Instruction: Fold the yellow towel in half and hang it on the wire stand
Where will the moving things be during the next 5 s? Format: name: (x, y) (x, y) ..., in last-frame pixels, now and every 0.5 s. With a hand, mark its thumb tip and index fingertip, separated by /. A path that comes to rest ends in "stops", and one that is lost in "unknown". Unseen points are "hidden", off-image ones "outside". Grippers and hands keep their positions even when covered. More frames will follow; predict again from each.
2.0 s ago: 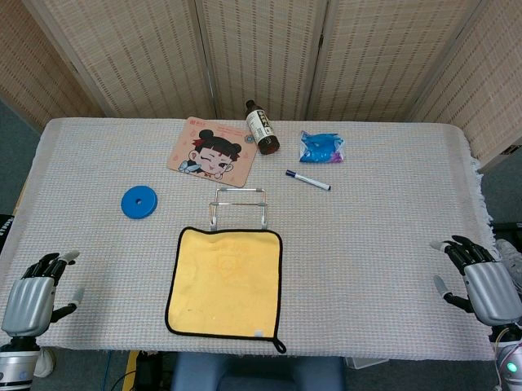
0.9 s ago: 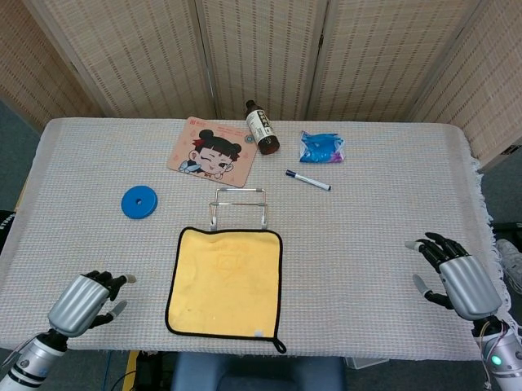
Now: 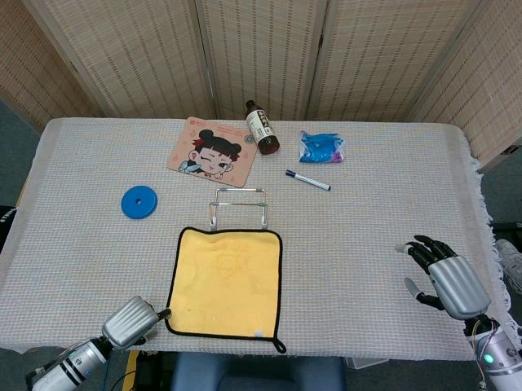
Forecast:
left robot hand: (157, 332)/(170, 316) (164, 328)/(175, 314) (168, 325)/(178, 311) (167, 324)/(175, 312) (171, 322)/(178, 313) stops
right robot hand: (405, 279)/(396, 248) (408, 278)/(398, 247) (411, 278)/(402, 247) (412, 278)/(403, 247) (413, 278)/(404, 248) (407, 281)/(397, 250) (368, 299)/(352, 272) (310, 337)/(290, 322) (289, 344)/(273, 331) (278, 338)/(266, 329) (270, 335)/(259, 327)

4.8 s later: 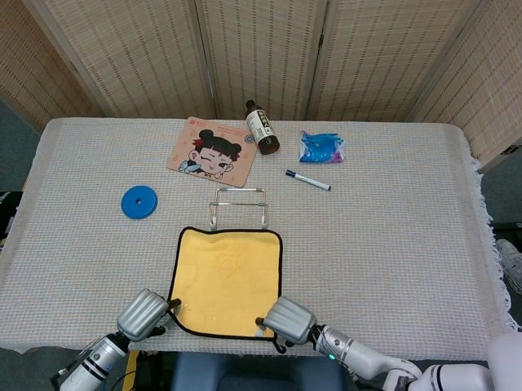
left robot hand: (172, 319)/(177, 311) (172, 318)/(176, 311) (171, 317)/(174, 310) (169, 316)/(171, 309) (161, 330)/(163, 323) (161, 323)/(162, 316) (165, 297)/(165, 289) (165, 281)/(165, 273) (165, 274)/(169, 265) (162, 272)/(169, 253) (155, 272)/(162, 240)
right robot hand: (272, 336)/(261, 327) (267, 333)/(257, 327) (262, 330)/(253, 325) (261, 326)/(251, 322) (268, 334)/(257, 330) (273, 328)/(260, 325) (268, 308)/(257, 304) (263, 295)/(252, 291) (261, 287)/(250, 282) (260, 278)/(250, 271) (259, 269)/(249, 262)

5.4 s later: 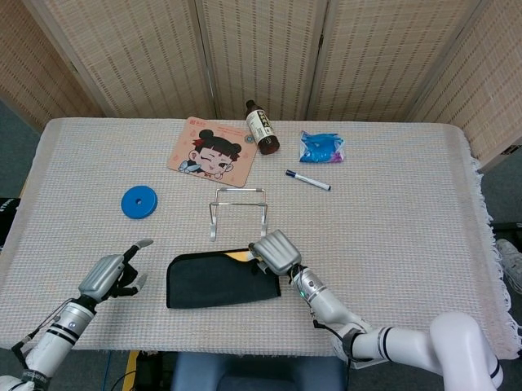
yellow towel with dark back: (223, 279) (223, 279) (223, 279) (223, 279) (223, 279) (223, 279) (222, 279) (220, 278) (228, 267) (236, 241) (238, 207)
left robot hand: (146, 275)/(153, 241) (140, 277)/(147, 242) (133, 277)/(139, 241) (130, 279)/(135, 244) (128, 279)/(133, 244) (126, 280)/(131, 244) (124, 280)/(129, 244) (122, 280)/(126, 243) (121, 279)/(125, 243) (118, 281)/(123, 245) (114, 284)/(119, 248)
right robot hand: (259, 264)/(248, 256) (259, 260)/(239, 231) (272, 264)/(254, 247) (268, 262)/(252, 248) (264, 265)/(251, 248) (261, 264)/(251, 248) (258, 264)/(251, 253) (251, 261)/(245, 257) (243, 250)/(235, 249) (239, 222)/(231, 220) (238, 184)/(231, 180)

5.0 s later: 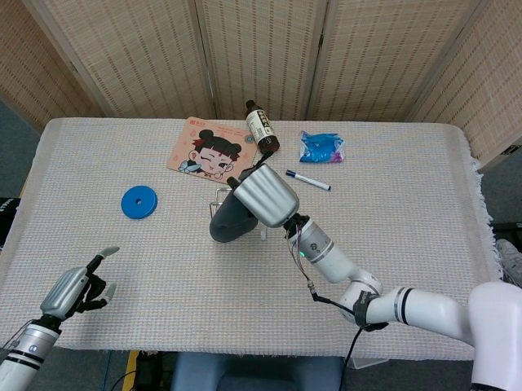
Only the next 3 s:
yellow towel with dark back: (238, 207) (235, 202) (234, 201) (234, 206) (234, 217) stops
left robot hand: (114, 284)/(119, 248) (111, 286)/(115, 250) (109, 286)/(111, 251) (107, 283)/(110, 247) (103, 272)/(107, 239) (92, 262)/(92, 231) (91, 269)/(89, 237)
right robot hand: (238, 184)/(231, 180) (230, 169)/(223, 163) (231, 162)/(224, 154) (238, 159)/(228, 141) (255, 165)/(240, 137) (349, 204)/(338, 179) (419, 248)/(413, 221)

